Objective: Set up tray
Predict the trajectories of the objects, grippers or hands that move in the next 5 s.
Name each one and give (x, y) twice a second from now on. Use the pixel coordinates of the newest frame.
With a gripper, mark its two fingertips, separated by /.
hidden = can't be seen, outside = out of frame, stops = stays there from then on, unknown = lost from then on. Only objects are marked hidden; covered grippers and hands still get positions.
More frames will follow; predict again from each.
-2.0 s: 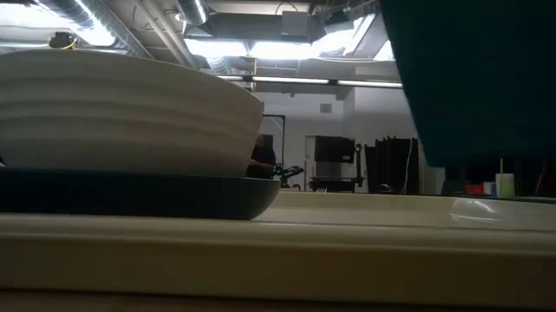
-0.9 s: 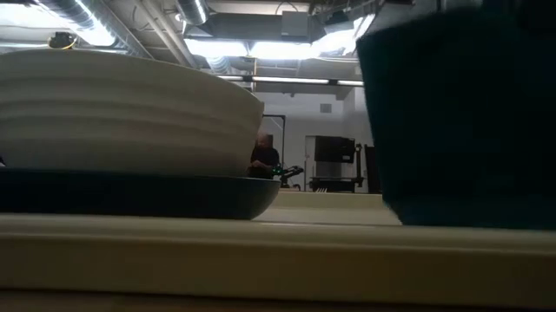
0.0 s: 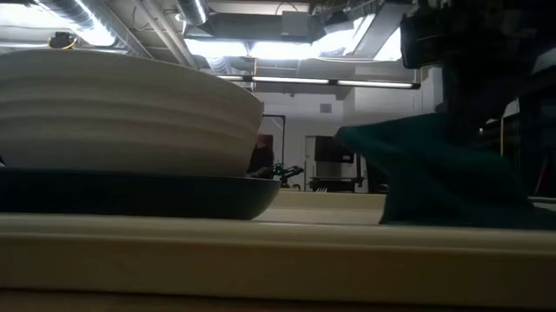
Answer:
teal cloth napkin: (450, 172) (439, 182) (437, 192) (436, 193) (435, 195) (435, 196) (436, 197) (436, 198) (436, 200) (445, 212) (445, 212)
robot's right gripper: (455, 144)/(455, 144) (451, 155)/(451, 155) (453, 175)/(453, 175) (458, 179)/(458, 179) (456, 181)/(456, 181) (441, 180)/(441, 180) (444, 181)/(444, 181) (445, 181)/(445, 181) (445, 181)/(446, 181) (459, 171)/(460, 170) (380, 70)/(388, 82)

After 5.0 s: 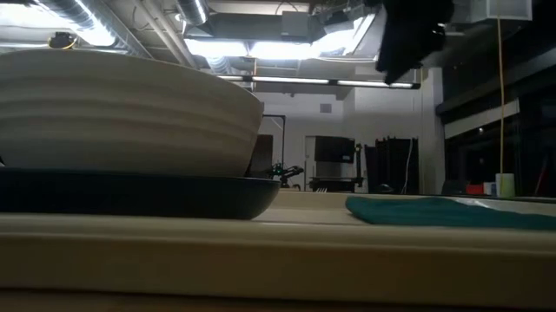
knife with orange handle: hidden hidden hidden hidden hidden hidden hidden (343, 177) (362, 120) (400, 62) (474, 51)
robot's right gripper: (380, 70)/(388, 82) (337, 100)/(347, 108) (321, 164)/(332, 165) (319, 192)/(333, 191) (320, 203)/(334, 202) (326, 203)/(332, 203) (326, 202)/(328, 202) (316, 173)/(317, 173) (334, 136)/(335, 136) (338, 29)/(339, 32) (421, 52)/(424, 54)

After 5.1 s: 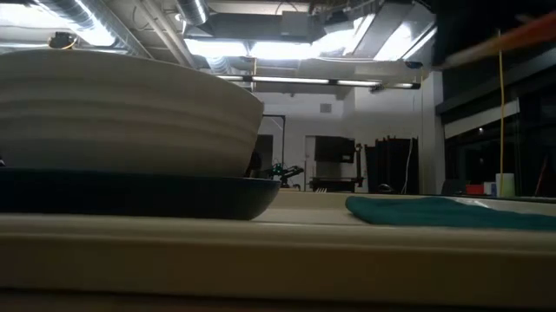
knife with orange handle: (488, 49) (489, 124) (499, 163) (512, 185) (514, 197) (507, 199) (503, 200) (507, 218) (499, 218) stops
robot's right gripper: (441, 67)/(444, 69) (464, 134)/(468, 135) (495, 181)/(501, 182) (509, 189)/(515, 189) (513, 204)/(519, 205) (503, 203)/(509, 203) (502, 205)/(507, 205) (508, 225)/(515, 225) (491, 212)/(523, 212) (436, 103)/(473, 99) (373, 104)/(400, 101)

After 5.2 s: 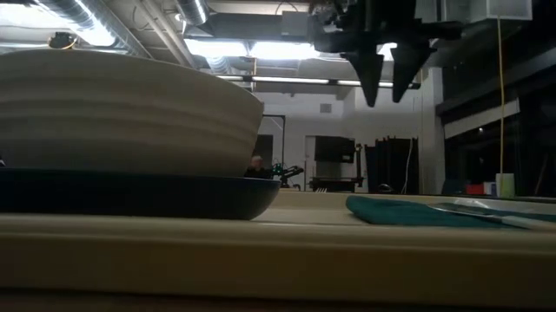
robot's left gripper: outside (117, 63)/(126, 56) (52, 134)/(72, 129) (40, 177)/(60, 182) (40, 204)/(63, 208) (43, 215)/(56, 217) (52, 201)/(53, 201) (96, 71)/(96, 71) outside outside outside
robot's right gripper: (374, 104)/(397, 100) (365, 62)/(381, 60) (383, 15)/(396, 16) (386, 11)/(398, 12) (387, 11)/(398, 13) (387, 12)/(398, 13) (388, 12)/(399, 14) (388, 12)/(398, 14) (390, 9)/(399, 10) stops

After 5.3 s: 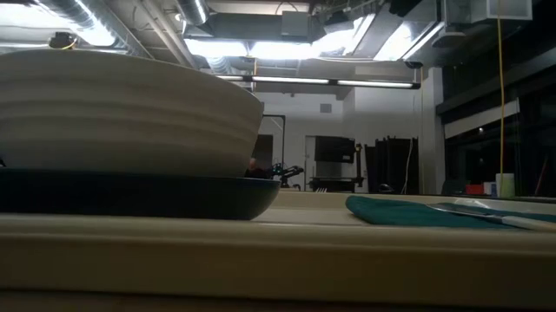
spoon with orange handle: hidden hidden hidden (348, 73) (396, 100) (454, 153) (456, 189) (460, 198) (464, 206) (466, 211) (455, 211)
robot's left gripper: outside outside outside (349, 85)/(349, 85) (407, 103)/(408, 102) (446, 156)/(447, 155) (442, 185)/(442, 185) (454, 179)/(455, 179) (458, 203)/(459, 203) (456, 209)/(459, 208) (447, 210)/(466, 202)
robot's right gripper: (394, 10)/(401, 12) (397, 2)/(403, 3) outside outside outside outside stops

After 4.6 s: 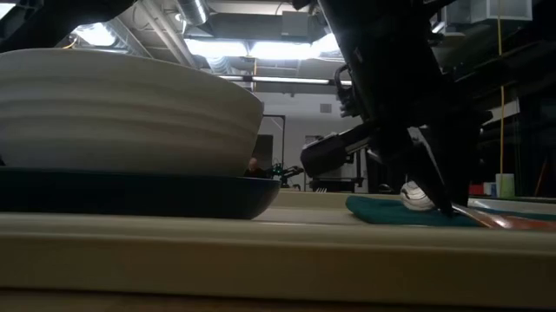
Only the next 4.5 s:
knife with orange handle: (499, 218) (499, 218) (499, 218) (495, 217) (491, 217) stops
spoon with orange handle: (466, 211) (452, 211) (447, 211) (441, 210) (436, 209) (431, 207) stops
robot's left gripper: (456, 210)/(462, 208) (444, 210)/(465, 201) (423, 225)/(447, 216) (417, 222)/(438, 215) (420, 209)/(437, 203) (401, 172)/(417, 167) (392, 71)/(392, 71) outside outside outside
robot's right gripper: outside outside outside outside outside outside outside outside outside outside/(343, 5)

